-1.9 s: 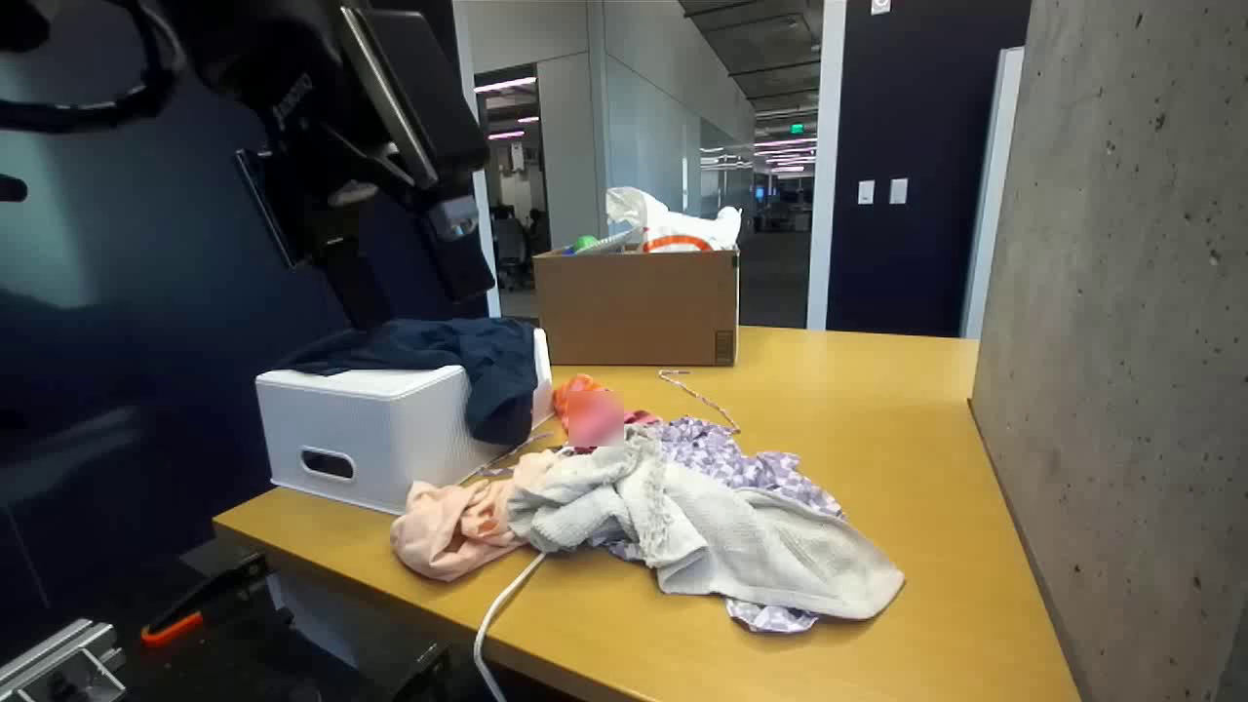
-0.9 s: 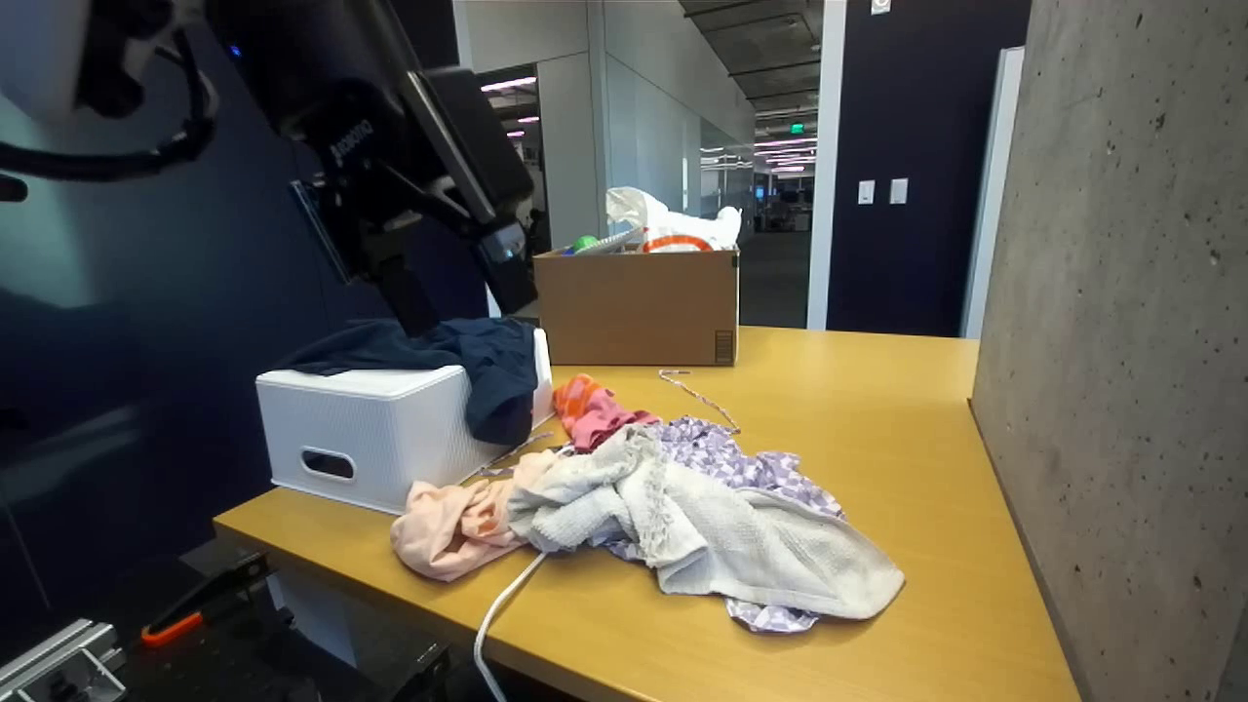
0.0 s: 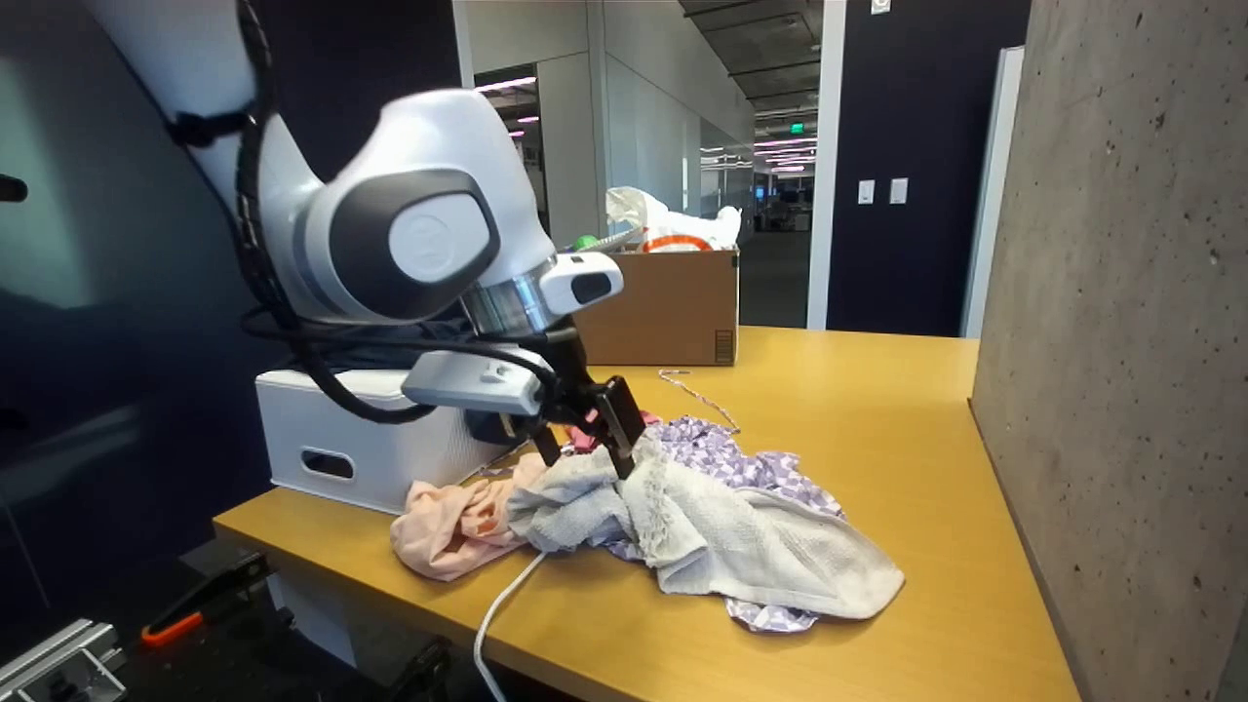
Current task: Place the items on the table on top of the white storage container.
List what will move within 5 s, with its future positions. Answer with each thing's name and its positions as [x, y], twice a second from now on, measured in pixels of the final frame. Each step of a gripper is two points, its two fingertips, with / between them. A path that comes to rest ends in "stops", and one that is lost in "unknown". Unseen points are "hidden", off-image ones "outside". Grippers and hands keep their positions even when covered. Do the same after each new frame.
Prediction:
light grey towel: [702, 530] [708, 536] [716, 529] [705, 494] [655, 401] [578, 314] [454, 275] [382, 273] [405, 310] [421, 328] [415, 319]
peach cloth: [478, 517] [478, 517] [483, 514] [503, 497] [549, 448] [560, 399] [492, 355] [451, 334] [471, 354] [487, 360] [491, 357]
white rope: [519, 577] [522, 574] [535, 560] [551, 527] [571, 460] [555, 420] [527, 429] stops
dark navy cloth: [437, 363] [437, 363] [437, 363] [437, 363] [437, 363] [435, 363] [422, 359] stops
gripper: [625, 473]/[557, 462] [641, 500]/[580, 488] [628, 491]/[602, 486] [649, 410]/[641, 409] [644, 319]/[637, 320] [545, 245]/[540, 248] [413, 207]/[407, 209] [292, 242]/[285, 243] [395, 284]/[389, 285] [459, 328]/[451, 330] [418, 268]/[381, 274]

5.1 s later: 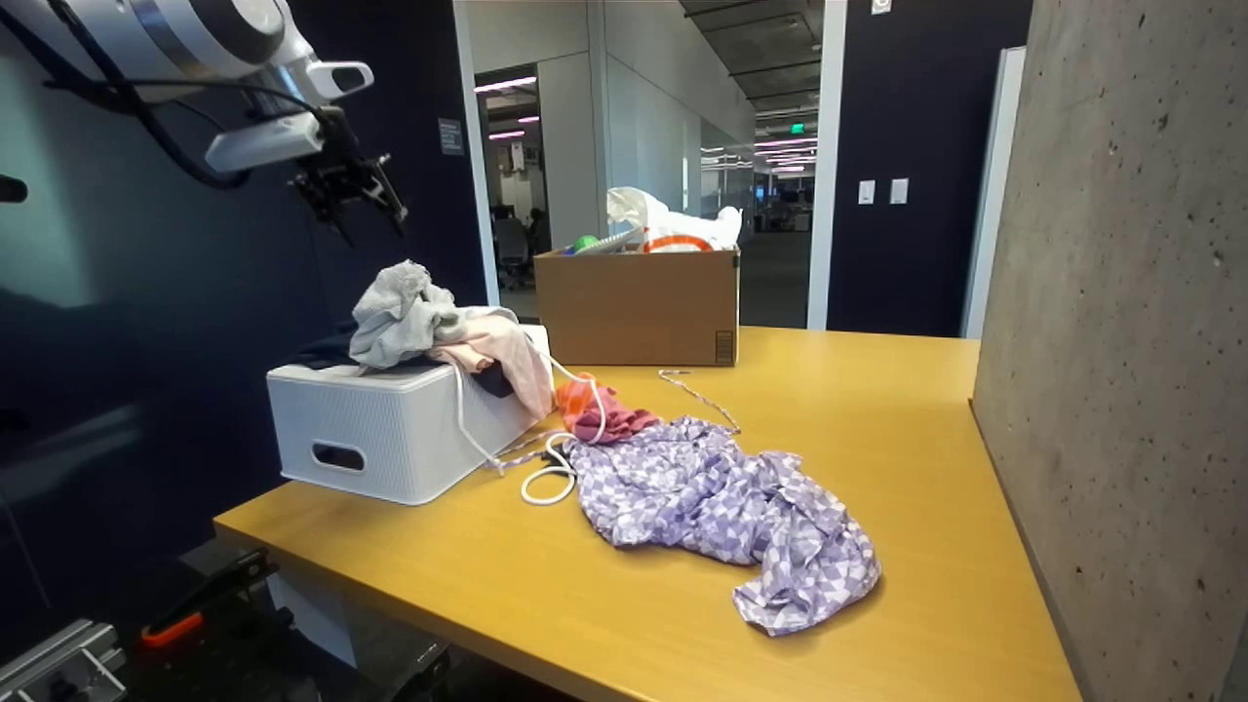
purple checkered cloth: [725, 511] [725, 511] [725, 511] [725, 511] [722, 508] [698, 469] [673, 430] [607, 347] [555, 264] [504, 215] [433, 193]
white rope: [534, 431] [534, 431] [534, 431] [534, 431] [534, 431] [534, 433] [534, 434] [525, 447] [515, 462] stops
gripper: [408, 234]/[363, 242] [512, 161]/[457, 181] [668, 323]/[600, 323] [712, 520]/[646, 493] [730, 519]/[677, 497] [722, 513]/[703, 506] [666, 351]/[664, 351] [586, 199]/[584, 200] [527, 91]/[525, 92] [452, 46]/[450, 47] [347, 26]/[345, 27]

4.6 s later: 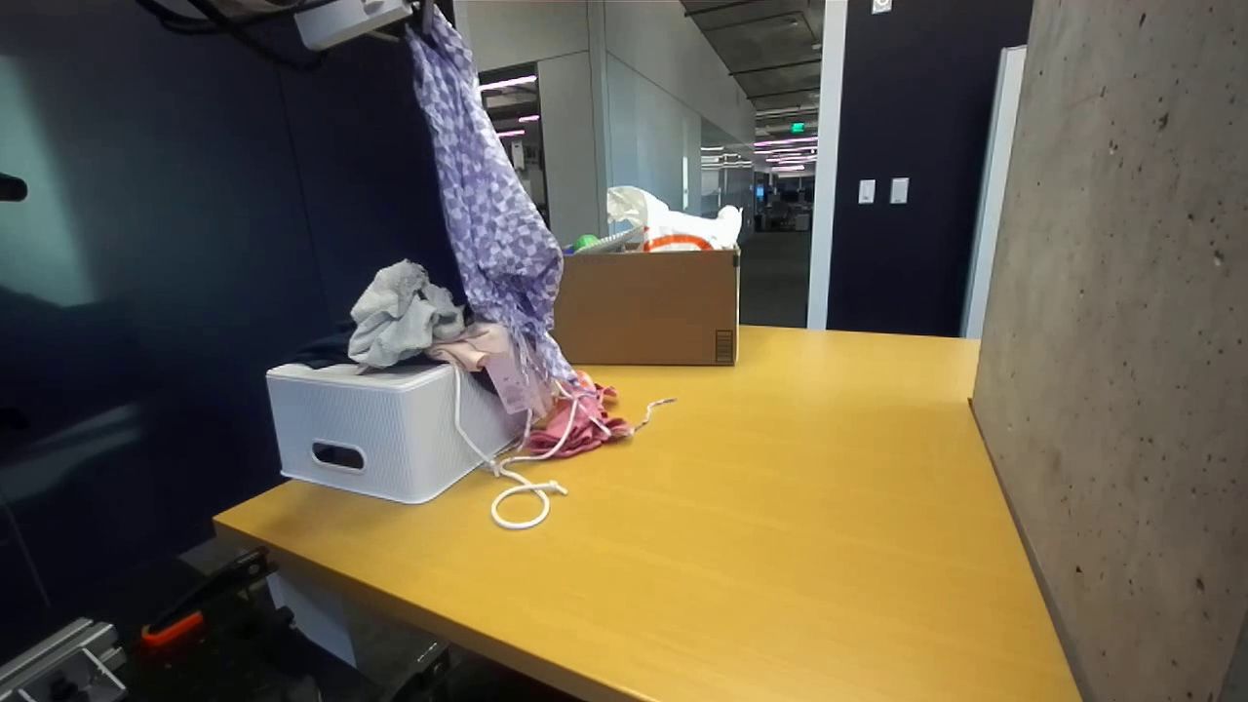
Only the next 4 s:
light grey towel: [409, 316] [405, 320] [400, 324] [399, 331] [399, 338] stops
purple checkered cloth: [493, 205] [418, 190] [342, 176] [348, 181] [389, 233] [398, 273] [394, 276] [393, 281] [398, 289]
gripper: [433, 41]/[431, 42] [330, 24]/[327, 24] outside outside [421, 144]/[419, 145] [429, 247]/[427, 248] [403, 245]/[401, 245] [408, 251]/[406, 251] [418, 269]/[406, 271]

